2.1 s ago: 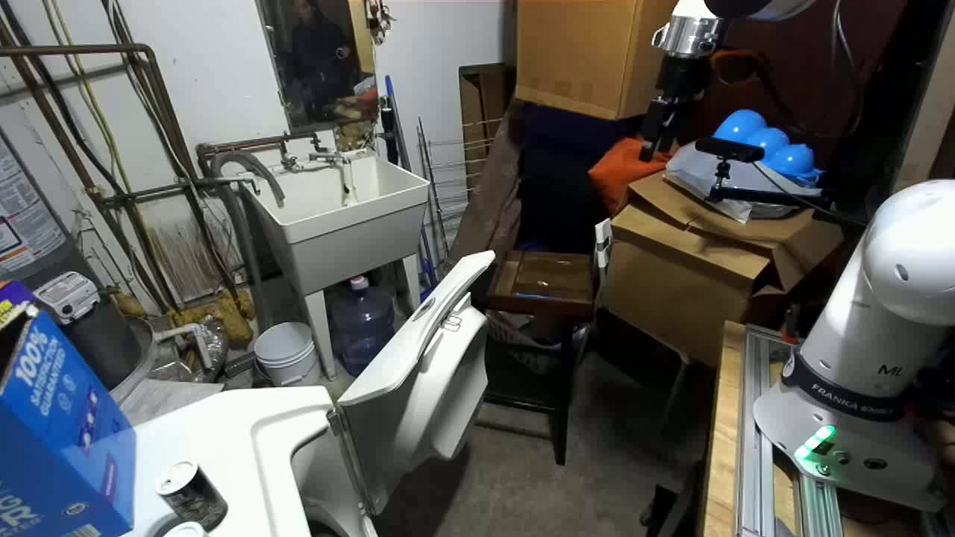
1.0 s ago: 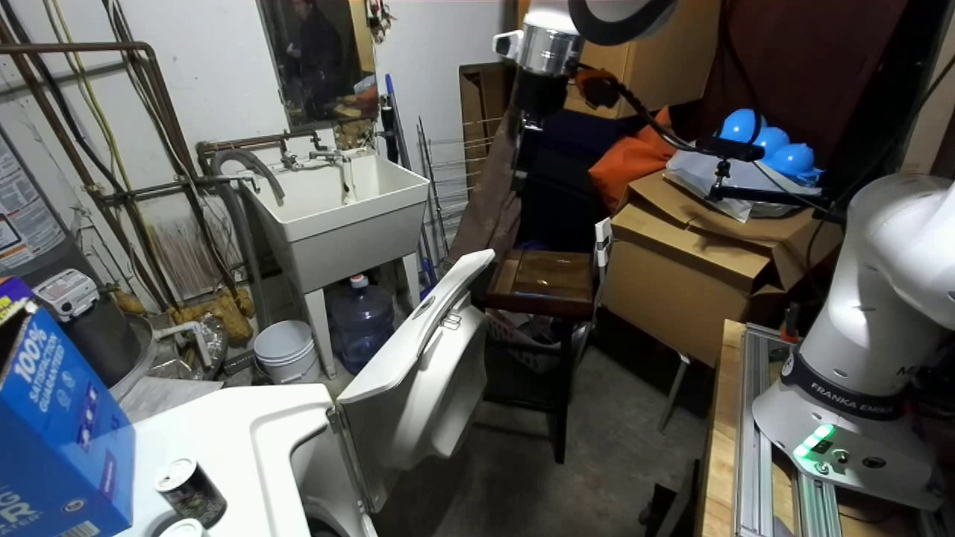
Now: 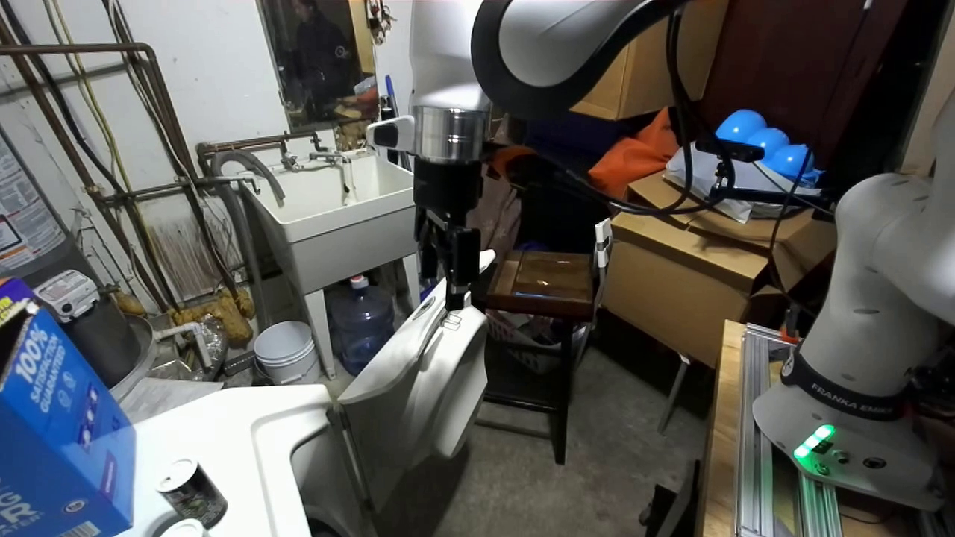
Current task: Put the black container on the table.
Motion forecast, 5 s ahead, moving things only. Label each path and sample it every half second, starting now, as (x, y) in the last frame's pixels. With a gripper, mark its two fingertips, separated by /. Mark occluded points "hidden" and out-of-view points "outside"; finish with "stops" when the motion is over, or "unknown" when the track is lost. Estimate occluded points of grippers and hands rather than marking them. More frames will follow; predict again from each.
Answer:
black can: (191, 495) (191, 495) (191, 495) (191, 495) (191, 495) (191, 495) (191, 495) (191, 495) (191, 495) (191, 495) (194, 473)
gripper: (430, 277)/(452, 307) (412, 300)/(434, 333) (332, 350)/(350, 395) (313, 356)/(330, 402) (309, 356)/(325, 403) (267, 363)/(277, 413) (217, 399)/(218, 456) (206, 426)/(203, 487) (203, 428)/(199, 489) (191, 449)/(187, 497) (185, 464)/(182, 495)

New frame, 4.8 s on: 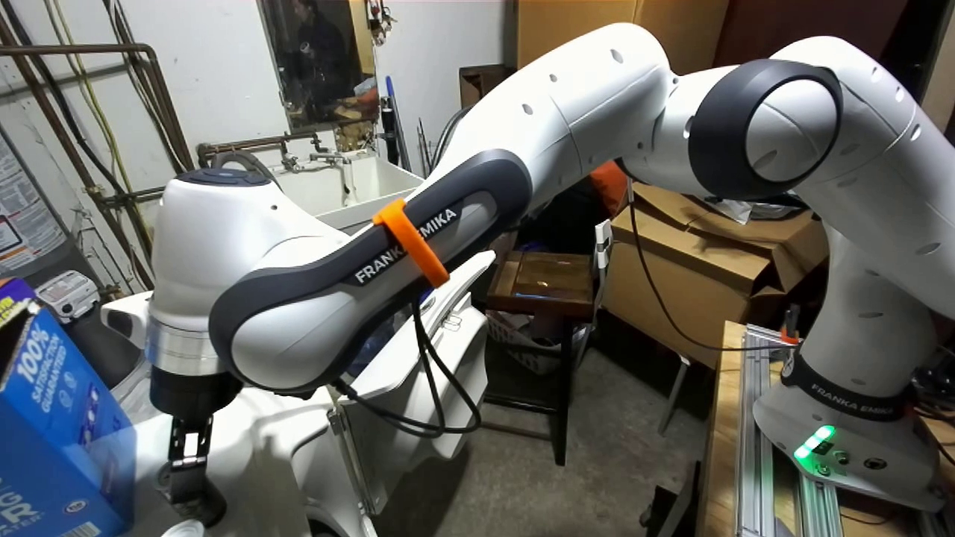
black can: (191, 495) (198, 439) (242, 364) (268, 346) (331, 301) (413, 253) (496, 240) (525, 243) (563, 223) (584, 211) (588, 207)
gripper: (187, 463)/(184, 495) (193, 419)/(186, 448) (248, 331)/(231, 355) (281, 318)/(260, 338) (331, 282)/(310, 295) (421, 231)/(400, 235) (509, 226)/(490, 230) (535, 225)/(517, 230) (568, 206)/(550, 209) (603, 193)/(586, 193) (601, 194)/(584, 194)

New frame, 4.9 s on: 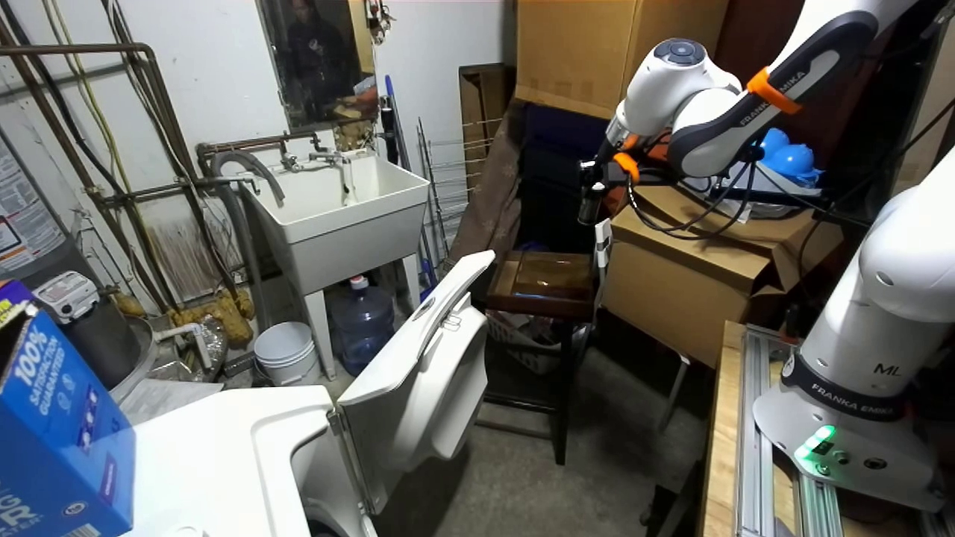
black can: (589, 207) (575, 202) (571, 197) (577, 200) (572, 222) (563, 243) (558, 247) (551, 256) (541, 268) (534, 276) (532, 276)
gripper: (601, 194)/(584, 194) (591, 182)/(575, 182) (577, 185)/(562, 186) (587, 183)/(572, 184) (579, 216)/(565, 217) (571, 230)/(558, 232) (568, 229)/(555, 232) (549, 241)/(536, 243) (543, 246)/(530, 248) (538, 250)/(526, 251) (537, 255)/(524, 255)

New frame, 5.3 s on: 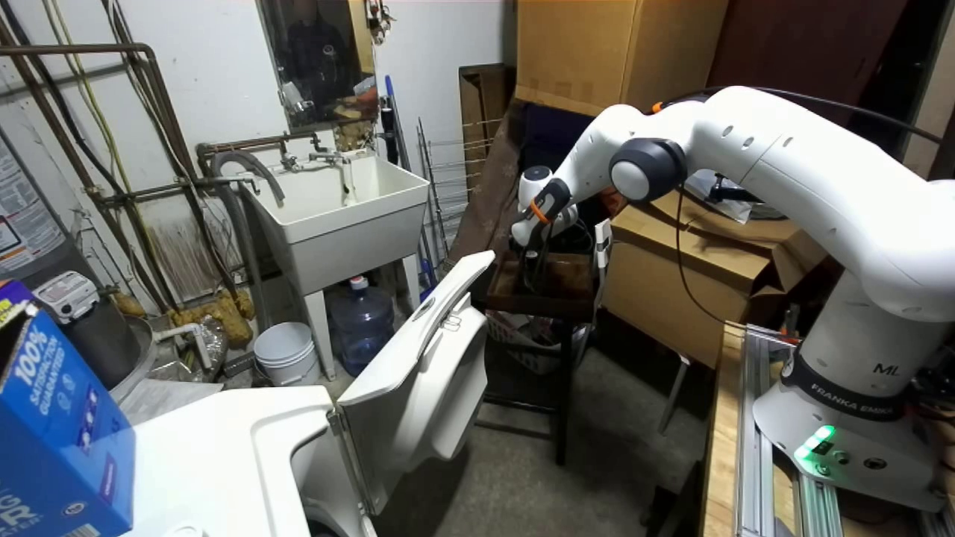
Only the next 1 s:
gripper: (541, 254)/(520, 255) (534, 229)/(508, 231) (522, 204)/(497, 211)

